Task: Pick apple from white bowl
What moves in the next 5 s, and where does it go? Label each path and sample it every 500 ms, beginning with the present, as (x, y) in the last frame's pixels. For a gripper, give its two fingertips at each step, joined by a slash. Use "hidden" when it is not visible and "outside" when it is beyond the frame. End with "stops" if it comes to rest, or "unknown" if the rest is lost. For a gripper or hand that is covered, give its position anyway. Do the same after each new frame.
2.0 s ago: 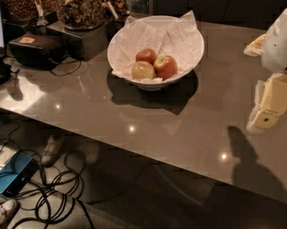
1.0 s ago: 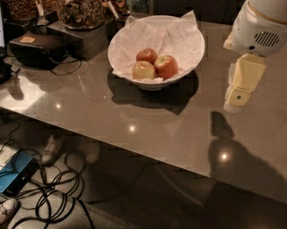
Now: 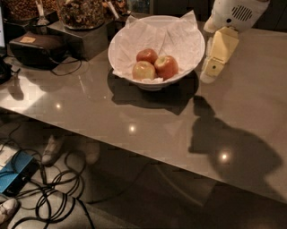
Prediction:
robot gripper: (207, 80)/(206, 30) (203, 75)/(205, 24) (197, 72)/(199, 24) (184, 65)/(187, 21) (176, 59)/(181, 19) (172, 57)/(177, 21) (170, 58)/(175, 24) (168, 60)/(172, 27) (166, 62)/(170, 30) (166, 66)/(169, 34) (166, 69)/(169, 36)

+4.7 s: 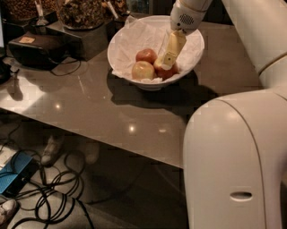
robot gripper: (166, 68)/(169, 35) (166, 69)/(169, 36) (167, 70)/(168, 37) (167, 70)/(168, 37) (167, 71)/(168, 38) (169, 72)/(170, 41) (168, 72)/(169, 44) (167, 74)/(168, 45) (167, 75)/(167, 47) (166, 76)/(166, 47) (165, 78)/(165, 50)

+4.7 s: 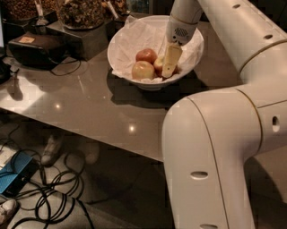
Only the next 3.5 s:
large red-yellow apple: (165, 68) (165, 68) (166, 68) (166, 68) (166, 68) (171, 62) (176, 56) (172, 47)
robot gripper: (166, 76)/(166, 47) (165, 79)/(164, 51) (164, 79)/(163, 55) (163, 79)/(163, 57) (162, 79)/(162, 60) (166, 73)/(167, 56) (170, 68)/(171, 51) (167, 60)/(168, 43)

